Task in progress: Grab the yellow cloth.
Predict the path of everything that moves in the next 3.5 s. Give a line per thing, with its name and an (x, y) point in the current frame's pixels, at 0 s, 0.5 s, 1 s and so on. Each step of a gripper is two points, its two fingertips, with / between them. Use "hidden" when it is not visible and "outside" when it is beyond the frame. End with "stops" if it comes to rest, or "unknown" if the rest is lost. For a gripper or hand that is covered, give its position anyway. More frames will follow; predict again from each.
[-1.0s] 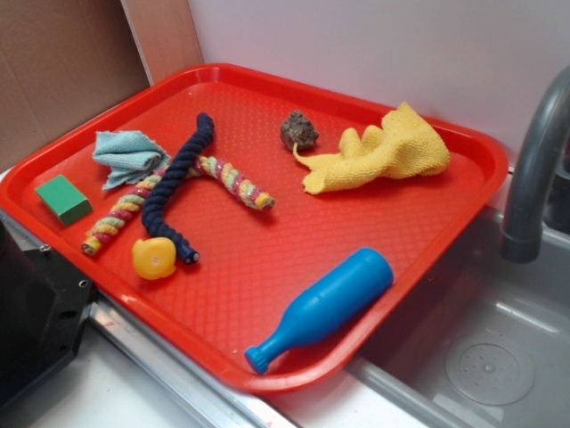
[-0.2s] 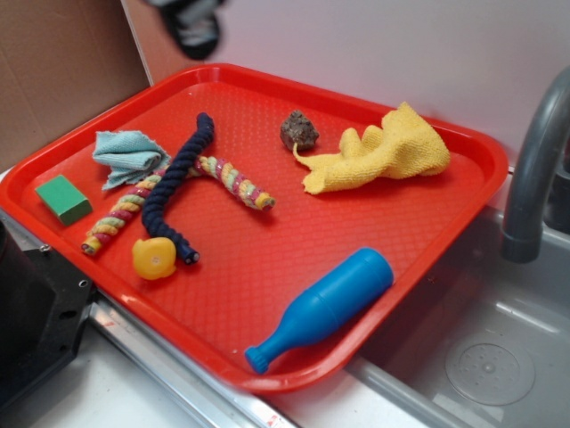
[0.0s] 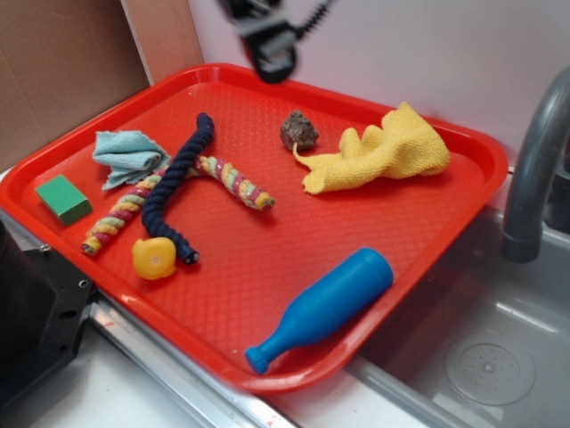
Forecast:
yellow cloth: (385, 155) (385, 155) (385, 155) (385, 156) (353, 138) (275, 89) (196, 41) (134, 2)
robot's right gripper: (253, 24)/(281, 64) (286, 35)/(310, 75) (315, 85)/(350, 125) (359, 126)/(394, 168) (373, 164)/(404, 200) (361, 175)/(376, 192) (253, 71)/(266, 80) outside

